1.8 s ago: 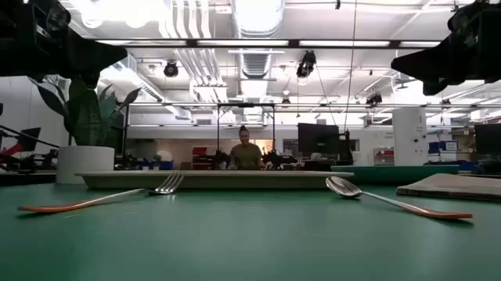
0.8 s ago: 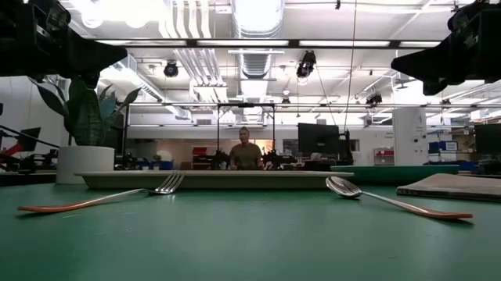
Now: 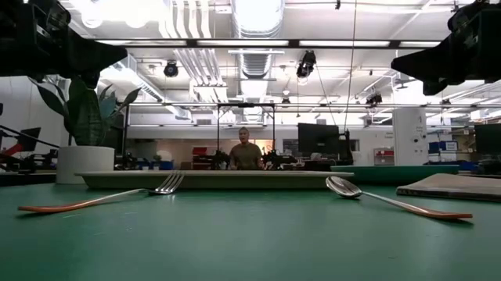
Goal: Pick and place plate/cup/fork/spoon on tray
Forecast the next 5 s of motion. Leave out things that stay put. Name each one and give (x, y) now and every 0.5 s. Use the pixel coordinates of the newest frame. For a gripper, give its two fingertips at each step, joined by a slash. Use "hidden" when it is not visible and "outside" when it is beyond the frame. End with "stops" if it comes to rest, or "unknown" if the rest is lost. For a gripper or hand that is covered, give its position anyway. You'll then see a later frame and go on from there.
robot's left gripper: (125, 58)/(125, 58) (125, 58)/(125, 58) (125, 57)/(125, 57) (124, 40)/(123, 40) (122, 31)/(122, 30) (128, 23)/(128, 23) (158, 20)/(158, 19) (206, 22)/(206, 22) (206, 48)/(206, 48) (189, 64)/(189, 64) (169, 90)/(169, 90)
robot's right gripper: (393, 64)/(392, 65) (393, 67)/(392, 68) (393, 67)/(392, 68) (393, 68)/(392, 66) (393, 67)/(392, 66) (398, 32)/(397, 33) outside outside outside stops

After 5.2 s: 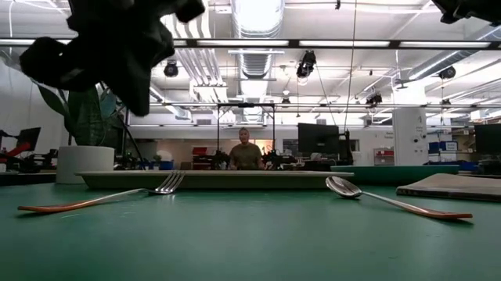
fork with orange handle: (103, 197) (103, 197) (103, 197) (103, 197) (103, 197) (104, 193) (105, 171) (119, 154) (140, 140) (162, 126) (154, 136)
robot's left gripper: (142, 111)/(142, 111) (123, 136)/(123, 136) (116, 148)/(133, 139) (118, 184)/(138, 178) (127, 196)/(146, 192) (129, 198)/(136, 196) (134, 194)/(135, 194) (170, 115)/(171, 114) (179, 105)/(180, 105) (176, 123)/(177, 122) (169, 133)/(169, 132)

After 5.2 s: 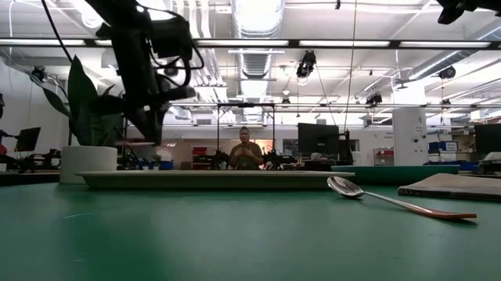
fork with orange handle: (148, 143) (137, 152) (131, 160) (127, 167) stops
robot's left gripper: (157, 144)/(158, 144) (148, 152)/(148, 152) (137, 163)/(138, 163) (140, 166)/(140, 166) (140, 166)/(141, 166) (143, 175)/(144, 175) (142, 174)/(143, 174) stops

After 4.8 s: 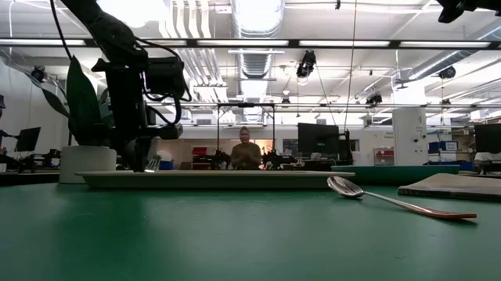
robot's left gripper: (140, 172)/(141, 172) (140, 172)/(141, 172) (139, 172)/(142, 172) (140, 168)/(150, 167) (153, 138)/(162, 134) (207, 90)/(213, 82) (231, 26)/(234, 17) (227, 37)/(231, 29) (223, 53)/(226, 46) (220, 61)/(224, 54) (210, 47)/(216, 41)

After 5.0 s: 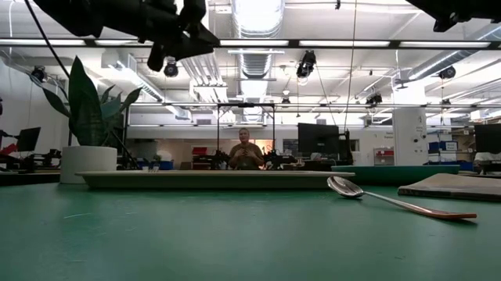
robot's left gripper: (210, 47)/(216, 41) (208, 61)/(213, 55) (210, 64)/(215, 59) (227, 57)/(232, 50) (240, 37)/(244, 28) (240, 11)/outside outside outside (213, 9)/outside (176, 6)/outside (70, 38)/(75, 19)

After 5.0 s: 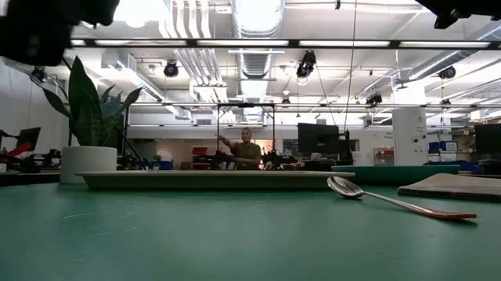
robot's left gripper: (70, 38)/(75, 19) outside outside outside outside outside outside outside outside outside outside

